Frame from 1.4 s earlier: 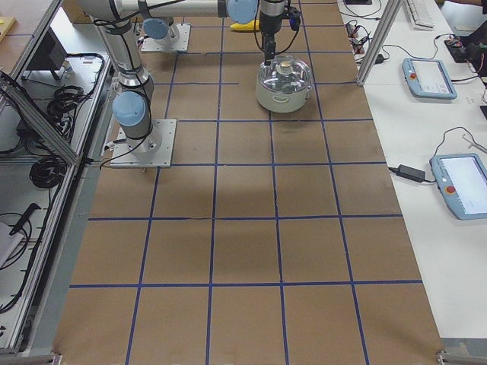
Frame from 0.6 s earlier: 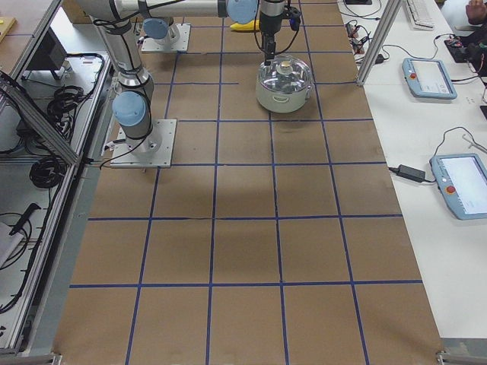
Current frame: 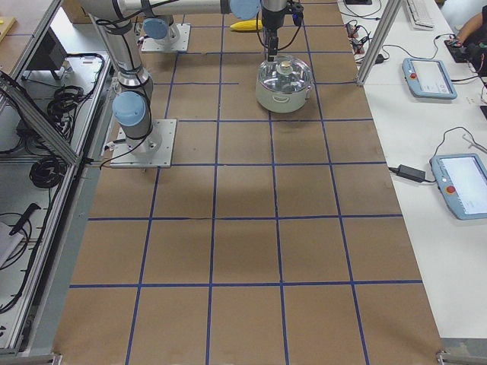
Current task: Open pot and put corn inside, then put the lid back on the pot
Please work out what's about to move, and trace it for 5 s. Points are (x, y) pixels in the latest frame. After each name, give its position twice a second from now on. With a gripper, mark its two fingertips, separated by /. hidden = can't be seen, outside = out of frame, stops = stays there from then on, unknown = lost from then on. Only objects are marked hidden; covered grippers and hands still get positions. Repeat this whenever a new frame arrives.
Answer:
glass pot lid: (285, 73) (285, 73) (285, 73) (285, 73) (285, 73) (284, 72) (284, 70) (283, 68) (278, 64) (274, 59) (272, 61)
yellow corn cob: (246, 26) hidden hidden hidden hidden hidden hidden (246, 26) (247, 24) (248, 22) (254, 19)
robot's left gripper: outside outside outside outside outside/(252, 2) (252, 4)/(253, 12) (253, 13)/(253, 21) (253, 20)/(253, 27) (251, 24)/(252, 29) (253, 22)/(253, 24) (260, 17)/(261, 19)
robot's right gripper: (268, 46)/(270, 61) (276, 41)/(279, 55) (285, 50)/(289, 64) (285, 56)/(290, 69) (284, 59)/(288, 71) (284, 61)/(288, 73) (284, 64)/(286, 71) (283, 57)/(285, 65) (281, 44)/(284, 51) (275, 46)/(278, 54) (273, 49)/(275, 57)

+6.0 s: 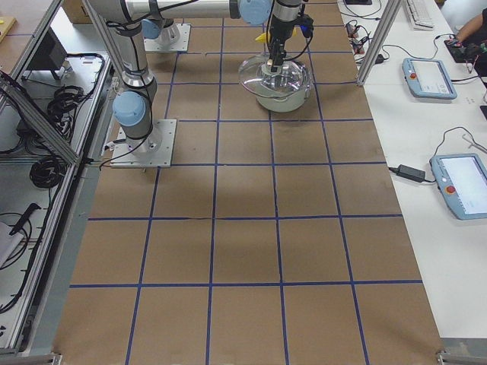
glass pot lid: (270, 75) (270, 78) (270, 81) (271, 83) (276, 78) (279, 76) (281, 74) stops
yellow corn cob: (274, 36) (277, 54) (280, 71) (283, 85) (284, 81) stops
robot's left gripper: (284, 38)/(286, 40) (290, 57)/(292, 59) (293, 63)/(295, 68) (290, 56)/(293, 64) (280, 33)/(280, 42) (263, 3)/(264, 12) outside stops
robot's right gripper: (271, 65)/(273, 73) (271, 69)/(273, 77) (271, 70)/(273, 78) (271, 70)/(273, 79) (276, 66)/(277, 74) (282, 61)/(283, 69) stops

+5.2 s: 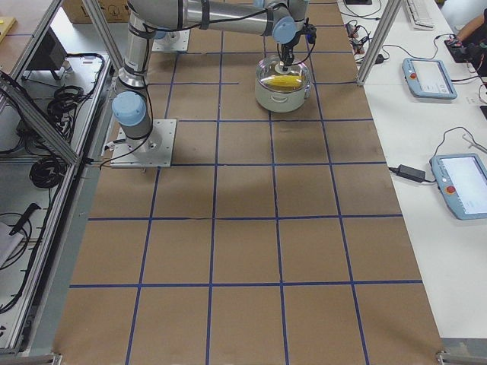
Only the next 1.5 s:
robot's right gripper: (285, 63)/(287, 70) (288, 61)/(290, 69) (291, 59)/(293, 67) (292, 55)/(294, 66)

